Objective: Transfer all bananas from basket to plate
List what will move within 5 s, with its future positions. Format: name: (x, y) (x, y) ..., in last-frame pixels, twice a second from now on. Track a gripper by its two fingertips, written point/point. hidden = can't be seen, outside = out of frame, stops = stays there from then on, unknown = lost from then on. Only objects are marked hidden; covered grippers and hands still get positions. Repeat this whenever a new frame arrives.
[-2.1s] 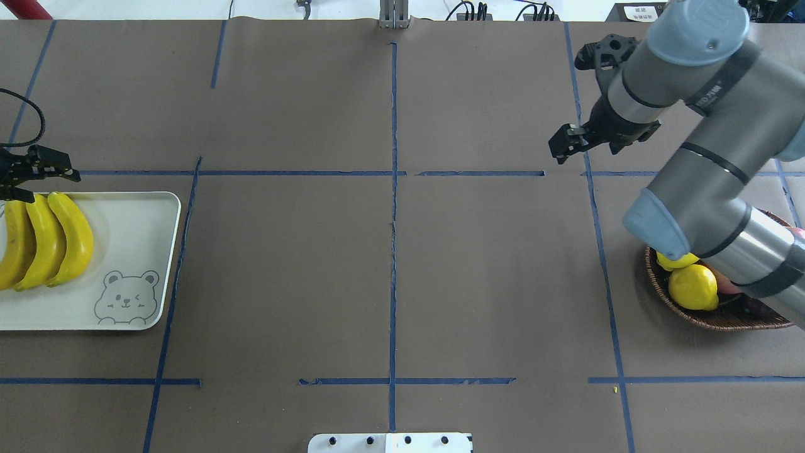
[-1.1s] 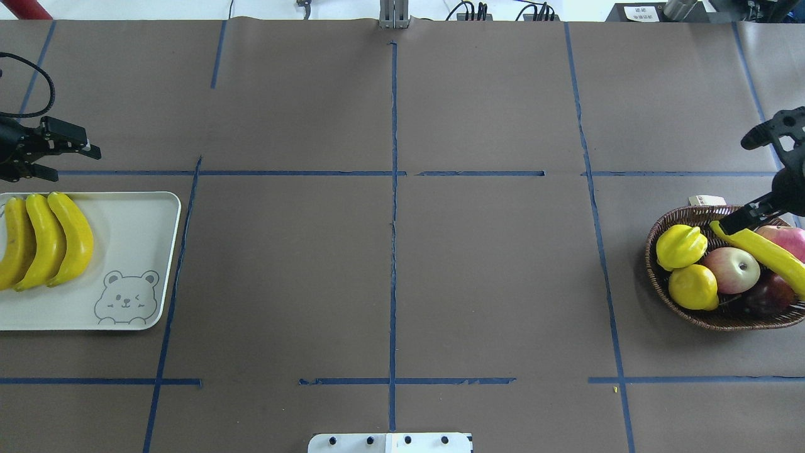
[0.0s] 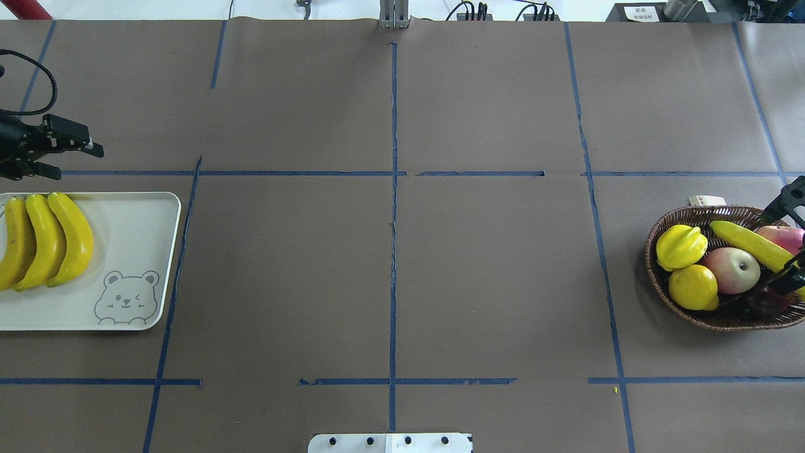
yellow banana: (760, 252) (759, 253) (762, 237) (744, 196) (686, 154) (599, 138) (514, 154) (435, 172) (390, 179) (378, 184) (372, 188)
robot's left gripper: (60, 174)/(100, 154) (60, 174)/(100, 154) (60, 175)/(101, 155) (63, 174)/(103, 154) (83, 166)/(122, 143) (117, 161)/(155, 136) (184, 161)/(220, 131) (259, 161)/(295, 128) (320, 164)/(355, 127) (343, 171)/(378, 135) (358, 178)/(394, 144)
robot's right gripper: (772, 283)/(803, 253) (774, 285)/(794, 264) (778, 270)/(792, 256) (760, 226)/(775, 212) (695, 178)/(712, 166) (592, 160)/(611, 154) (500, 170)/(520, 168) (421, 191)/(438, 194) (375, 194)/(391, 200) (361, 202)/(378, 207) (356, 204)/(373, 209)

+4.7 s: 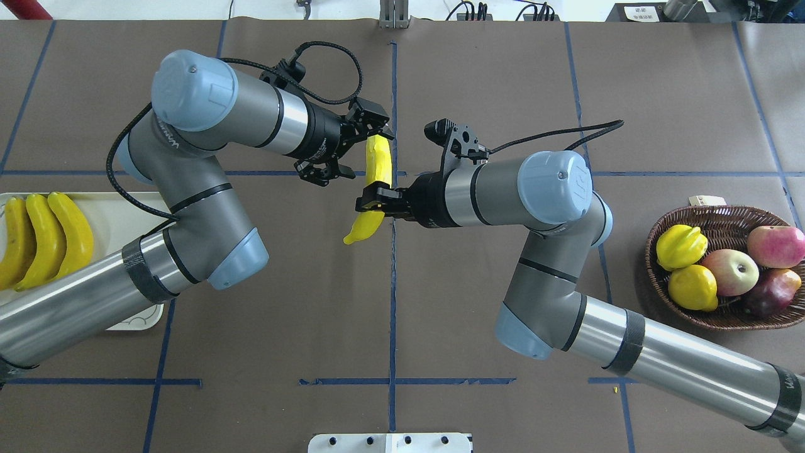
yellow banana: (374, 187) (371, 189) (369, 190) (370, 191) (373, 191) (339, 190) (296, 188) (225, 193) (127, 226) (95, 243) (95, 247)
robot's left gripper: (353, 173)/(389, 138) (359, 183)/(395, 149) (366, 180)/(394, 153) (372, 176)/(392, 157) (374, 173)/(389, 159) (364, 167)/(378, 154) (304, 171)/(316, 158) (215, 169)/(229, 159) (132, 201)/(150, 195) (98, 222)/(117, 218) (89, 219)/(117, 214)
robot's right gripper: (358, 204)/(375, 209) (354, 204)/(371, 209) (353, 204)/(370, 209) (353, 206)/(370, 211) (346, 205)/(373, 213) (354, 187)/(396, 201) (400, 176)/(445, 189) (471, 176)/(523, 174) (558, 149)/(611, 132) (638, 136)/(686, 111) (665, 135)/(711, 109)

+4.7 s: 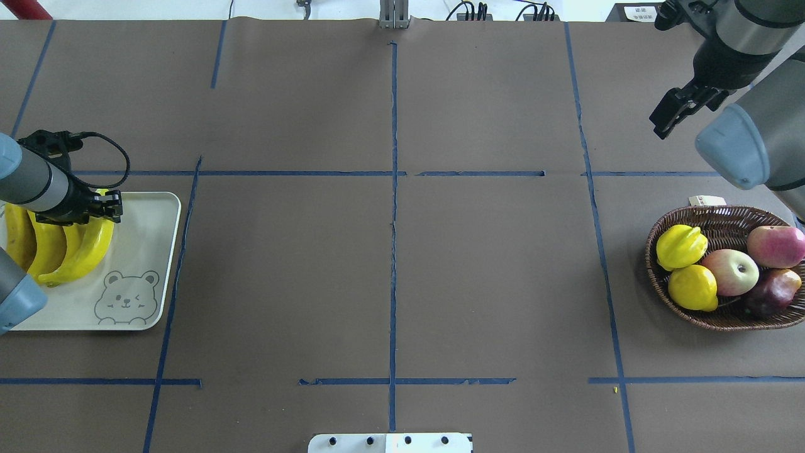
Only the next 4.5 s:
robot's left gripper: (97, 223)/(116, 219) (65, 209)/(111, 204) outside/(32, 182) outside outside outside outside outside stops
robot's right gripper: (658, 135)/(705, 109) (672, 136)/(719, 110) (735, 142)/(785, 119) outside outside outside stops

